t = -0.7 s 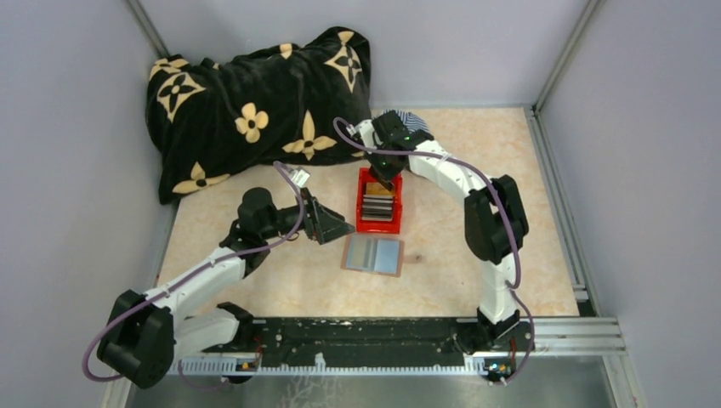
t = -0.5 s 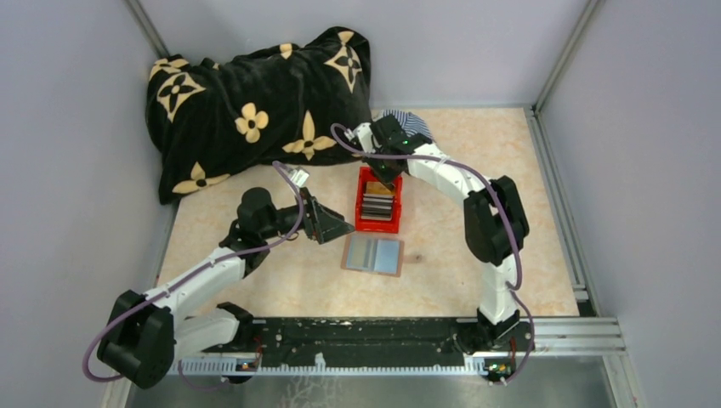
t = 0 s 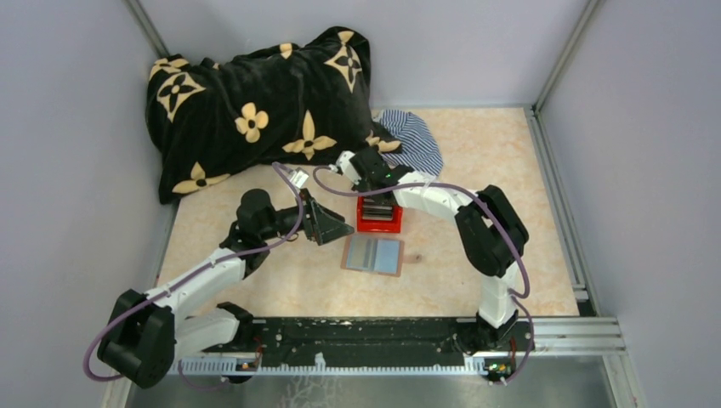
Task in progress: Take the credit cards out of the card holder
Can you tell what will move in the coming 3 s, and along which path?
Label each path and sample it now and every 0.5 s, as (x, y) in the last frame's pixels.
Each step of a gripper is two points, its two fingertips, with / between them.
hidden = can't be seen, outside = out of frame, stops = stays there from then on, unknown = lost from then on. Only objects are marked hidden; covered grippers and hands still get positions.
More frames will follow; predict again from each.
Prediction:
robot's left gripper: (344, 218)/(353, 227) (345, 218)/(353, 227) (344, 221)/(352, 230) (343, 221)/(352, 230) (344, 222)/(352, 230) (344, 222)/(352, 230) (330, 213)/(342, 215)
robot's right gripper: (380, 191)/(380, 191) (377, 193)/(377, 193) (381, 190)/(381, 190) (377, 190)/(378, 186) (376, 197)/(384, 180) (375, 190)/(385, 173) (373, 187)/(373, 187)

